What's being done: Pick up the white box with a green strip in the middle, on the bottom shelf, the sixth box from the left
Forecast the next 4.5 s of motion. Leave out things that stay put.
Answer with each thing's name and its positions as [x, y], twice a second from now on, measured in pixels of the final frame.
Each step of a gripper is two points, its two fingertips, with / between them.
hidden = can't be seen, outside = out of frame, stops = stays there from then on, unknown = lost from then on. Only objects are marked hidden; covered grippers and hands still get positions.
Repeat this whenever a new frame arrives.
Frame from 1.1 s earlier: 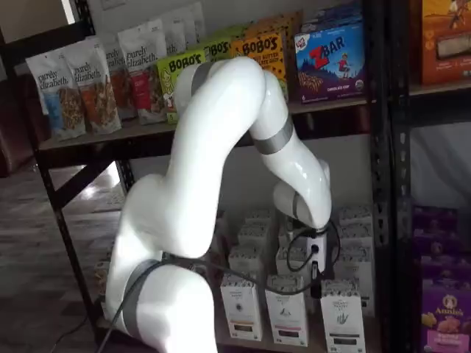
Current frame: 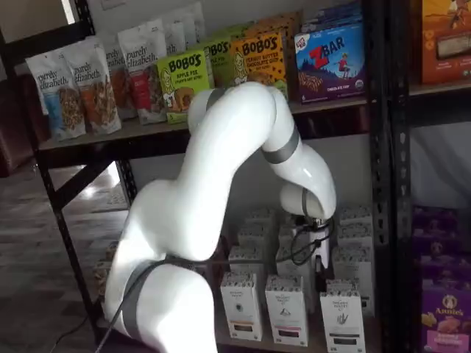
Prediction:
white box with green strip: [343, 318] [343, 318] [343, 318] [343, 318] [343, 318] [343, 318] [343, 319] [340, 321] [329, 320] [318, 318]
gripper: [321, 288]/[323, 265] [324, 293]/[325, 270] [329, 300]/[330, 277] [332, 306]/[333, 283] [333, 310]/[334, 288] [335, 309]/[335, 291] [334, 308]/[335, 292] [333, 308]/[333, 294] [322, 310]/[323, 296] [301, 301]/[303, 286]

